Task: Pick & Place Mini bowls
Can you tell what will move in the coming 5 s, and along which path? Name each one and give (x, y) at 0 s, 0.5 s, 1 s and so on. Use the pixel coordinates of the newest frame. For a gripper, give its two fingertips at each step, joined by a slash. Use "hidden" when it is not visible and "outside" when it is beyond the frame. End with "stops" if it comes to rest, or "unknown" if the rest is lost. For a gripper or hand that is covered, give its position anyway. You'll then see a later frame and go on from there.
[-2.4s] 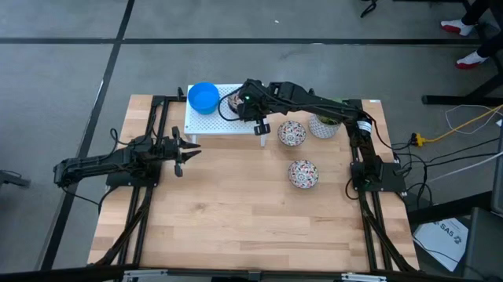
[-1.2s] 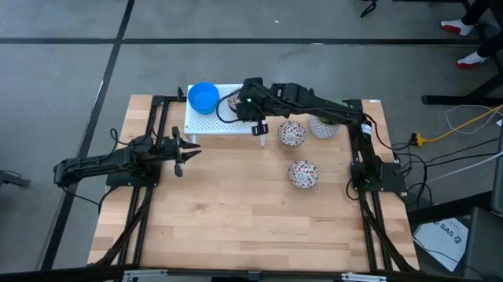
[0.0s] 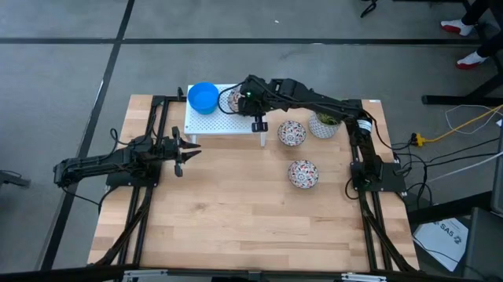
robot's right gripper: (249, 108)/(249, 107) (257, 95)/(257, 95) (260, 93)/(260, 93) (260, 91)/(260, 90) (261, 116)/(262, 116) (261, 150)/(261, 150) (266, 172)/(266, 172) (287, 197)/(290, 189) (302, 193)/(304, 184) (299, 192)/(301, 184) (299, 188)/(299, 188)

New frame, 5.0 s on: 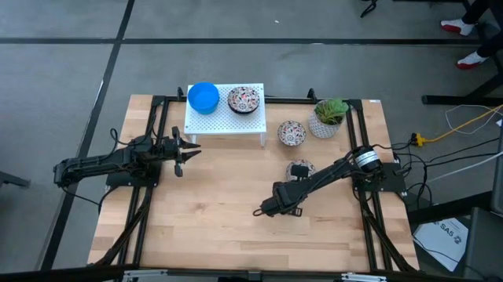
floral patterned mini bowl: (301, 173) (301, 177) (295, 183) (283, 183) (269, 178) (254, 174) (243, 158) (235, 134) (235, 104) (242, 85) (247, 86)
robot's right gripper: (299, 188)/(299, 188) (300, 193)/(300, 193) (296, 198)/(296, 197) (284, 201)/(284, 200) (270, 199)/(270, 198) (260, 191)/(260, 190) (251, 175)/(250, 174) (246, 149)/(246, 148) (244, 116)/(244, 115) (252, 96)/(252, 95) (256, 99)/(256, 98)

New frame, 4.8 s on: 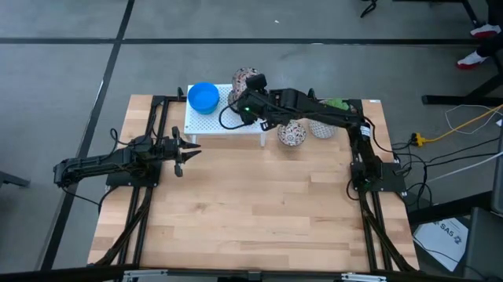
floral patterned mini bowl: (248, 82) (245, 92) (244, 95) stops
robot's right gripper: (257, 97)/(257, 96) (255, 105)/(255, 104) (256, 107)/(255, 106) (253, 106)/(253, 103) (255, 106)/(253, 97) (268, 125)/(268, 115) (270, 145)/(269, 135) (285, 153)/(286, 143) (289, 151)/(290, 142) (290, 149)/(291, 141) (287, 148)/(288, 145)

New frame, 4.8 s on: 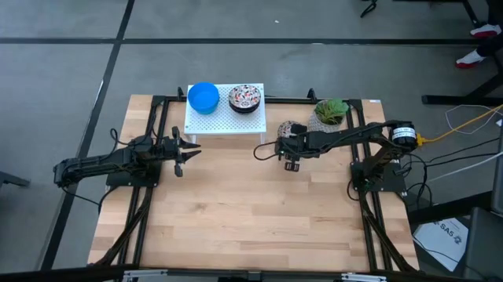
floral patterned mini bowl: (292, 133) (291, 139) (290, 145) (277, 163) (261, 184) (244, 176) (233, 154) (233, 124) (246, 91) (260, 73) (249, 75)
robot's right gripper: (288, 149)/(289, 142) (287, 146)/(287, 146) (287, 158)/(288, 158) (284, 182)/(284, 182) (265, 197)/(265, 197) (252, 191)/(251, 190) (241, 169)/(241, 168) (236, 141)/(236, 141) (248, 108)/(248, 107) (260, 88)/(260, 87) (252, 90)/(252, 89)

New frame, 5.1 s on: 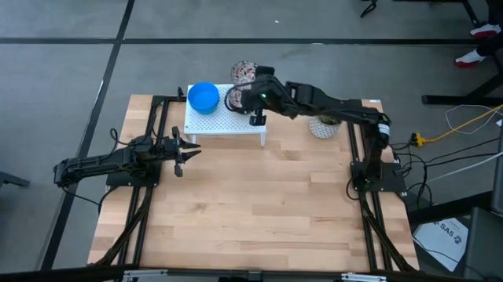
floral patterned mini bowl: (246, 76) (247, 84) (245, 90) (244, 95) stops
robot's right gripper: (249, 91)/(249, 90) (249, 94)/(249, 94) (248, 103)/(248, 102) (246, 110)/(246, 106) (246, 111)/(246, 102) (261, 137)/(261, 127) (275, 185)/(273, 174) (293, 205)/(289, 195) (303, 199)/(300, 190) (306, 183)/(305, 173) (311, 180)/(310, 170)

